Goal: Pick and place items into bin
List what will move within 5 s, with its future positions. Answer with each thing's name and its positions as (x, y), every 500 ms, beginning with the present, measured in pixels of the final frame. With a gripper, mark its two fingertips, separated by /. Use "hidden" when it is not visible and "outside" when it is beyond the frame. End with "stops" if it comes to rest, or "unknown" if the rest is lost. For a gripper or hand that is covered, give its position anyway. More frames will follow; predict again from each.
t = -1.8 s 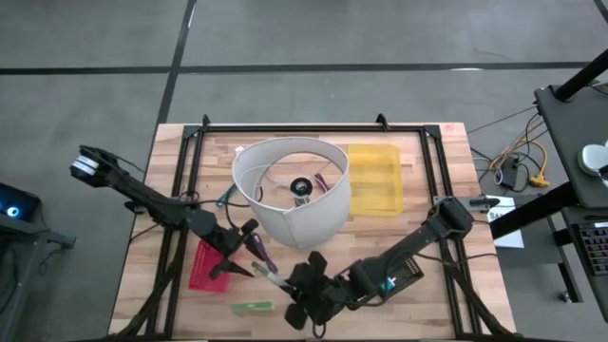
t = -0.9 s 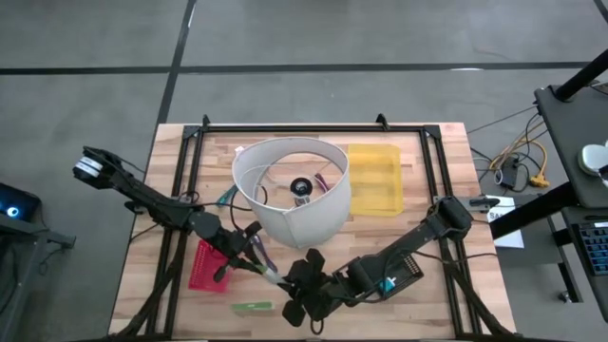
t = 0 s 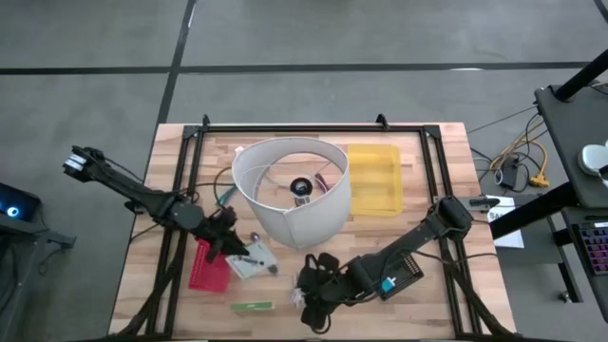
hard drive with white label: (252, 259) (240, 249) (227, 242) (217, 251) (210, 259) (204, 265) (202, 267) (208, 268) stops
robot's left gripper: (248, 251)/(248, 252) (242, 234)/(243, 234) (224, 235)/(225, 235) (218, 253)/(219, 253) (217, 256)/(218, 257) (205, 263)/(206, 263) (206, 262)/(208, 263) (200, 260)/(211, 265) (225, 265)/(232, 276) (246, 301)/(245, 317) (247, 304)/(247, 320)
robot's right gripper: (304, 295)/(306, 287) (334, 275)/(335, 269) (347, 255)/(348, 250) (348, 247)/(349, 243) (349, 245)/(350, 241) (349, 245)/(350, 240) (349, 245)/(350, 240) (349, 245)/(350, 240) (347, 240)/(347, 236) stops

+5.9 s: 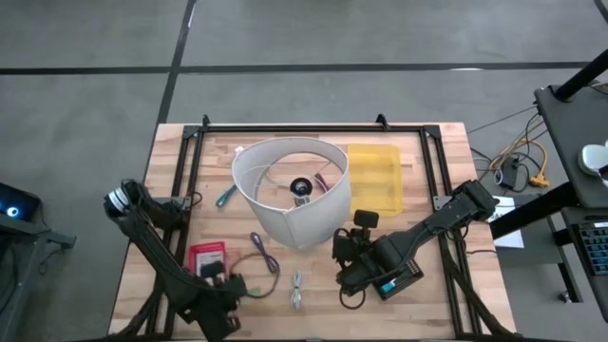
green RAM stick: (240, 295) (215, 267) (208, 261) (205, 260) (202, 264) (198, 268) (197, 270) (195, 271) (194, 270) (193, 270) hidden
robot's left gripper: (235, 300)/(236, 301) (210, 266)/(212, 266) (209, 273)/(210, 274) (198, 265)/(199, 266) (204, 267)/(204, 268) (202, 267)/(201, 268) (198, 259)/(196, 260) (199, 266)/(198, 266) (200, 262)/(197, 263) (201, 266)/(191, 269) (208, 254)/(192, 260)

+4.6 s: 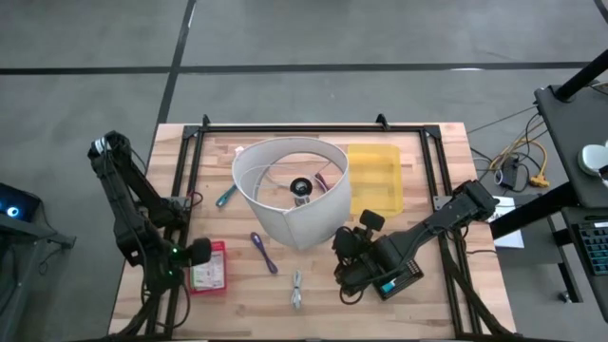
robot's left gripper: (202, 265)/(189, 268) (213, 247)/(200, 256) (214, 237)/(215, 254) (188, 262)/(186, 278) (174, 264)/(174, 276) (181, 279)/(181, 279) (188, 281)/(188, 282) (213, 264)/(213, 264) (210, 206)/(210, 206) (195, 172)/(195, 172) (197, 176)/(197, 176)
robot's right gripper: (345, 239)/(347, 235) (345, 239)/(347, 235) (341, 232)/(343, 229) (340, 232)/(342, 228) (340, 232)/(342, 228) (340, 232)/(342, 228) (340, 231)/(342, 228) (338, 230)/(341, 226) (336, 229)/(339, 226) (343, 237)/(346, 234) (372, 240)/(373, 235)

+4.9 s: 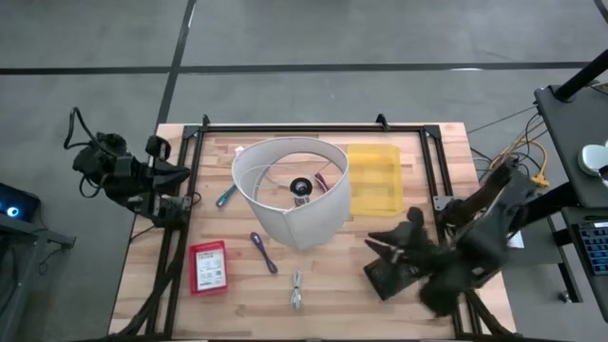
robot's left gripper: (198, 177)/(198, 177) (202, 188)/(202, 188) (208, 233)/(208, 233) (209, 192)/(209, 192) (218, 196)/(218, 196) (231, 188)/(231, 188) (227, 155)/(227, 155) (241, 146)/(241, 146) (239, 176)/(244, 180) (230, 191)/(237, 196) (233, 186)/(240, 190)
robot's right gripper: (365, 239)/(367, 235) (409, 214)/(407, 207) (423, 194)/(421, 189) (425, 185)/(423, 180) (416, 189)/(415, 184) (415, 189)/(414, 185) (414, 190)/(413, 186) stops

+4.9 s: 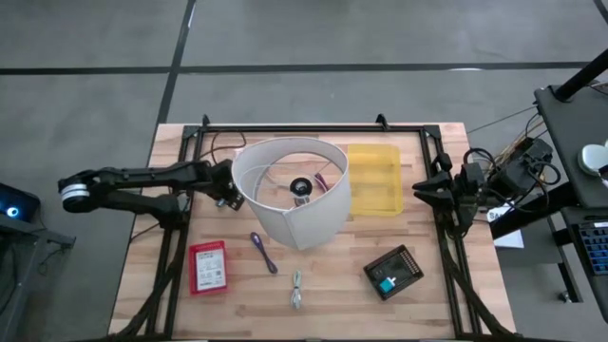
bundled teal cable: (227, 196) (227, 195) (228, 195) (243, 166) (266, 125) (281, 106) (290, 102) stops
robot's left gripper: (231, 191)/(237, 195) (226, 188)/(233, 193) (225, 195)/(229, 198) (241, 178)/(242, 178) (259, 135)/(260, 135) (277, 114)/(277, 115) (288, 112)/(288, 112) (290, 108)/(290, 108) (290, 104)/(290, 105) (290, 109)/(290, 109) (289, 112)/(289, 112)
robot's right gripper: (411, 194)/(410, 189) (411, 193)/(410, 189) (411, 194)/(410, 189) (410, 194)/(409, 190) (408, 178)/(408, 174) (412, 162)/(414, 156) (408, 151)/(415, 142) (401, 135)/(409, 129) (364, 113)/(368, 104) (330, 98)/(330, 89) (312, 87)/(310, 79)

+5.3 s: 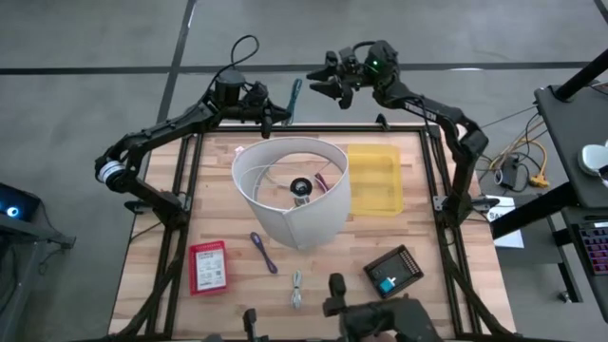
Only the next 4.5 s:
bundled teal cable: (293, 102) (293, 100) (293, 98) (293, 98) (302, 97) (328, 96) (355, 100) (367, 116) (379, 147) (382, 162)
robot's right gripper: (308, 86)/(306, 78) (300, 88)/(295, 81) (297, 86)/(293, 79) (295, 82)/(294, 81) (301, 79)/(301, 79) (329, 82)/(329, 81) (353, 78)/(353, 78) (368, 95)/(368, 95) (381, 125)/(381, 125) (383, 143)/(383, 143)

